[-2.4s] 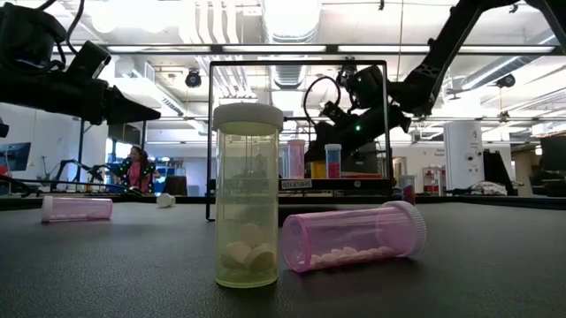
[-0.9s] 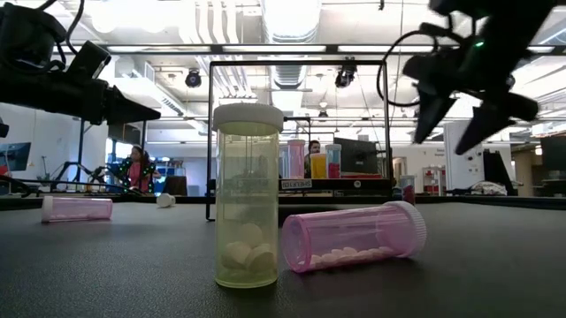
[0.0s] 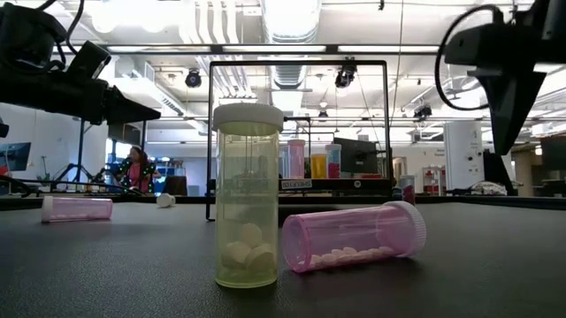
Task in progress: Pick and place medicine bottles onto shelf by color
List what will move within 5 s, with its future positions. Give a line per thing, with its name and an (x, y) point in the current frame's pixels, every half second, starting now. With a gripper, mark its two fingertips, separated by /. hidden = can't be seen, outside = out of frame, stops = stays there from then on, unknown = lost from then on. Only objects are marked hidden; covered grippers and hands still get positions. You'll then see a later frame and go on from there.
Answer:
amber pill bottle: hidden hidden hidden hidden hidden hidden hidden hidden hidden (485, 112) (424, 110)
right gripper: (501, 155)/(564, 163) (510, 130)/(564, 141) outside outside outside outside outside outside outside (463, 105)/(501, 104) (406, 105)/(436, 103)

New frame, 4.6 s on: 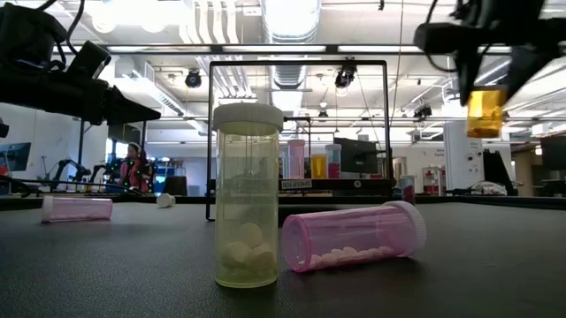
amber pill bottle: (485, 112) (409, 109) (357, 113) (319, 118) (298, 125) (280, 132) (271, 140) (267, 148) (264, 156) (265, 161) (265, 164)
right gripper: (463, 105)/(501, 104) (392, 104)/(421, 102) (345, 110)/(365, 106) (311, 113)/(327, 111) (291, 118)/(305, 118) (275, 124)/(287, 125) (266, 131)/(277, 133) (263, 140)/(274, 142) (259, 148)/(270, 151) (260, 153)/(270, 156) (260, 156)/(269, 159)

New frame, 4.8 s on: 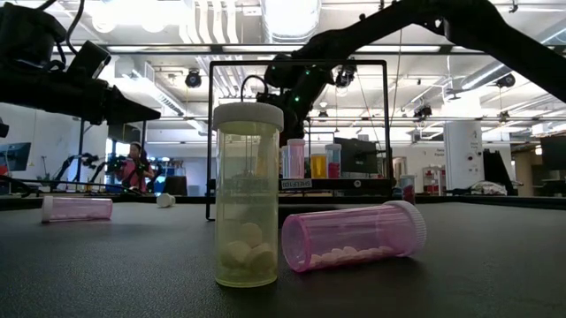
right gripper: (260, 156)/(270, 159) (259, 157)/(269, 159) (259, 158)/(268, 161) (256, 158)/(266, 161) (256, 159)/(266, 162) (256, 160)/(266, 163) (256, 160)/(266, 163) (256, 161)/(267, 163) (255, 161)/(270, 163) (278, 143)/(291, 146) (301, 125)/(312, 129)

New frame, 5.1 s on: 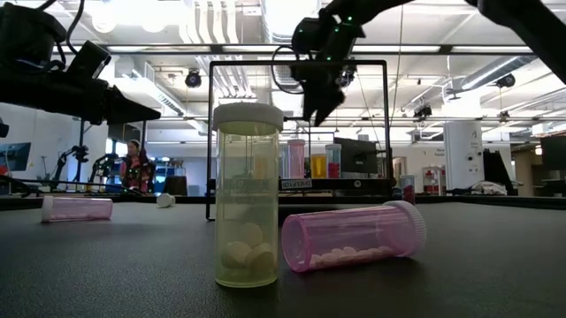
right gripper: (306, 121)/(317, 125) (360, 125)/(384, 133) (414, 130)/(452, 141) (440, 121)/(500, 143) (436, 93)/(525, 118) (383, 64)/(465, 98) (317, 30)/(390, 84) (251, 42)/(349, 109) (187, 86)/(323, 156) (177, 115)/(299, 174) (203, 144)/(289, 181)

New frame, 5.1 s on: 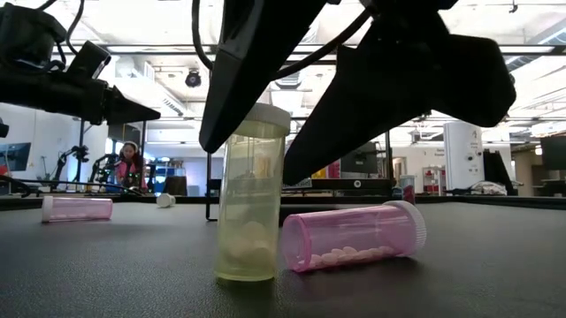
pale yellow pill bottle: (252, 192) (253, 191) (288, 147) (322, 102) (357, 58) (406, 77) (420, 105) (384, 138) (353, 154) (330, 160) (323, 162)
right gripper: (208, 150)/(287, 183) (211, 155)/(286, 185) (251, 116)/(314, 140) (290, 77)/(343, 96) (330, 39)/(371, 51) (386, 65)/(418, 72) (406, 97)/(429, 100) (375, 130)/(391, 133) (344, 147)/(360, 149) (318, 154)/(334, 156) (313, 157)/(329, 159)

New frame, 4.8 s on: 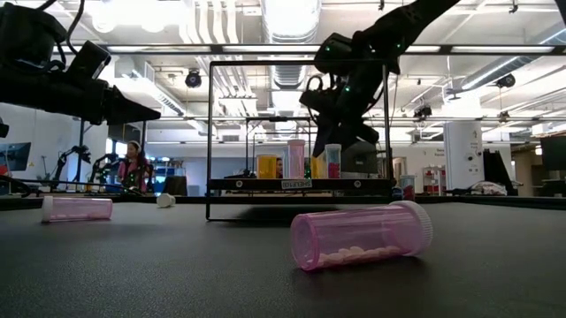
right gripper: (314, 156)/(330, 158) (311, 160)/(327, 161) (308, 161)/(325, 162) (309, 162)/(326, 163) (319, 152)/(337, 154) (345, 152)/(364, 155) (374, 155)/(392, 157) (391, 165)/(411, 166) (396, 179)/(416, 179) (398, 186)/(417, 186) (399, 186)/(416, 187)

